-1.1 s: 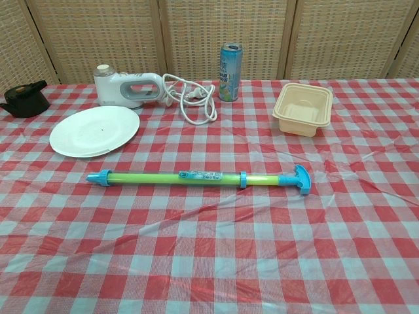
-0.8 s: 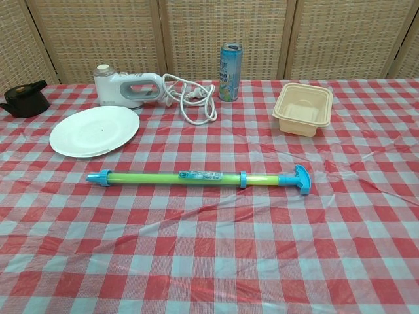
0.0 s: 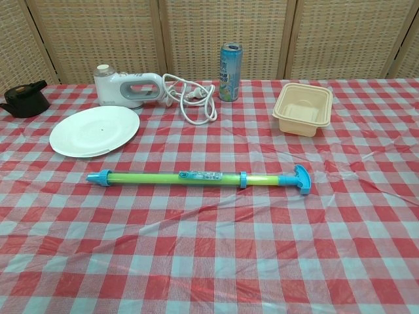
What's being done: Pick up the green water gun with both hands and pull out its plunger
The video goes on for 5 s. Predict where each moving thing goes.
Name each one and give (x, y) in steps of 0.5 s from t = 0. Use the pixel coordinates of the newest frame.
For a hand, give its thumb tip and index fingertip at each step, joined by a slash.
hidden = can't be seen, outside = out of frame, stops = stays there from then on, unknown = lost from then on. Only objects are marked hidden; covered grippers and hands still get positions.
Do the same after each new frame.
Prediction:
green and blue water gun: (198, 179) (198, 179) (198, 179) (198, 179) (198, 179) (198, 179) (197, 180) (184, 151) (176, 128) (172, 122) (172, 119)
right robot hand: outside (401, 44)/(414, 0) (320, 146)/(303, 104) (276, 177)/(265, 151) (275, 185)/(267, 165) (282, 189)/(274, 175) (280, 189)/(278, 175) (274, 165)/(273, 151) (272, 145)/(270, 130) (267, 140)/(266, 124) (266, 137)/(265, 122)

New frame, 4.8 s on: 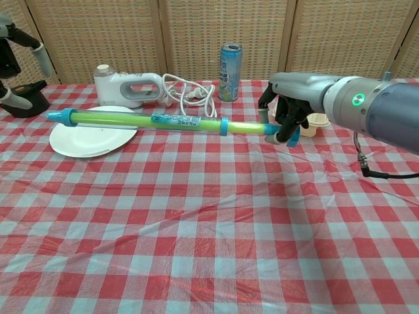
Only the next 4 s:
green and blue water gun: (174, 122) (170, 112) (168, 114) (164, 118) (158, 122) (160, 126) (166, 124) (179, 127) (217, 173)
left robot hand: (29, 106)/(48, 74) (69, 116)/(86, 90) (83, 124)/(88, 101) (73, 127)/(77, 105) (46, 137)/(48, 115) (19, 148)/(21, 127) (10, 152)/(12, 132) (20, 152)/(22, 132) (19, 159)/(52, 112)
right robot hand: (266, 139)/(265, 124) (267, 133)/(266, 118) (268, 136)/(267, 121) (273, 136)/(271, 122) (298, 133)/(296, 120) (325, 132)/(322, 119) (341, 130)/(339, 117) (353, 133)/(354, 119) (382, 156)/(359, 108)

